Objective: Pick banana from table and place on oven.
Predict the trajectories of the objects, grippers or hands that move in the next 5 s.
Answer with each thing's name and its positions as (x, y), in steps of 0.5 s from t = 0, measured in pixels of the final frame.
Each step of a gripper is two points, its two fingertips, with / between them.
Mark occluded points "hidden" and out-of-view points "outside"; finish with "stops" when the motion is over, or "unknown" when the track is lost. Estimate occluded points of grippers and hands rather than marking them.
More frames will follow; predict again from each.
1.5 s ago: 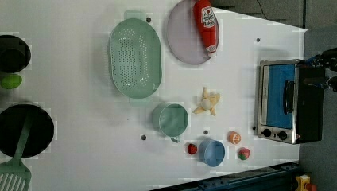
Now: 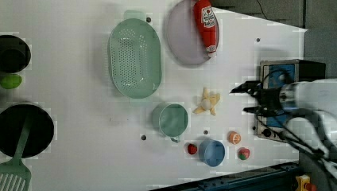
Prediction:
peeled toy banana: (207, 102) (207, 102) (206, 101) (207, 102) (218, 104) (268, 95) (300, 99) (328, 104) (316, 114) (314, 99) (314, 99)
robot gripper: (230, 92)/(243, 110) (211, 101)/(224, 116) (200, 95)/(212, 109) (204, 97)/(212, 104) (214, 100)/(220, 105) (264, 87)/(269, 94) (300, 92)/(304, 98) (329, 97)/(334, 104) (320, 106)/(323, 116) (319, 90)/(331, 104) (325, 86)/(335, 105)

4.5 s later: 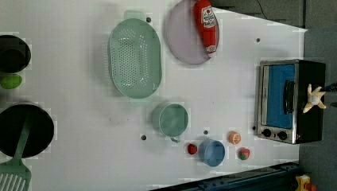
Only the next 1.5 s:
robot gripper: (319, 90)/(331, 104) (326, 86)/(335, 105) (319, 87)/(331, 106) (313, 89)/(325, 107)

